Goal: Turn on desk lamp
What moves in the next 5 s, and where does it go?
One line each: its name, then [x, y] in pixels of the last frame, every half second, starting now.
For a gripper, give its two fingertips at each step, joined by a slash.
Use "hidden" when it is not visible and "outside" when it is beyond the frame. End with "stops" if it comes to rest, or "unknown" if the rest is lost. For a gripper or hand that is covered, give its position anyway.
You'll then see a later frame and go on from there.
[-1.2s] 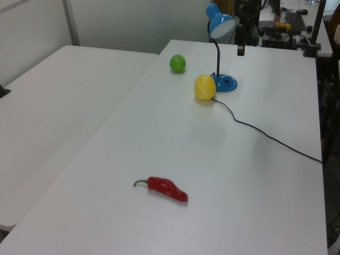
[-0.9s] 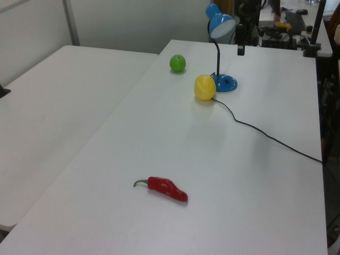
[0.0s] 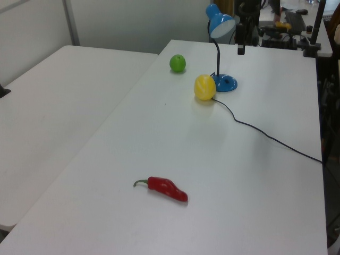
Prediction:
gripper: [248, 43]/[241, 54] [246, 49]/[243, 54] [244, 52]/[244, 52] [248, 52]/[248, 52] [246, 68]/[246, 68] [238, 76]/[238, 76] [229, 74]/[229, 74] [226, 76]/[226, 76] stops

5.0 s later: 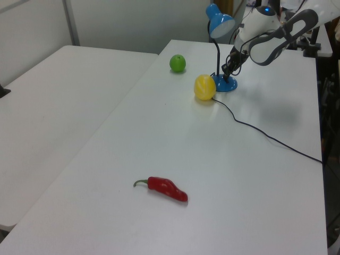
gripper: [225, 78]/[225, 78] [225, 76]/[224, 76] [225, 77]/[225, 77] [226, 78]/[226, 78] [226, 79]/[226, 79] [227, 78]/[227, 78] [225, 77]/[225, 77] [228, 78]/[227, 78] [229, 75]/[229, 75] [235, 66]/[235, 66] [247, 49]/[247, 50]

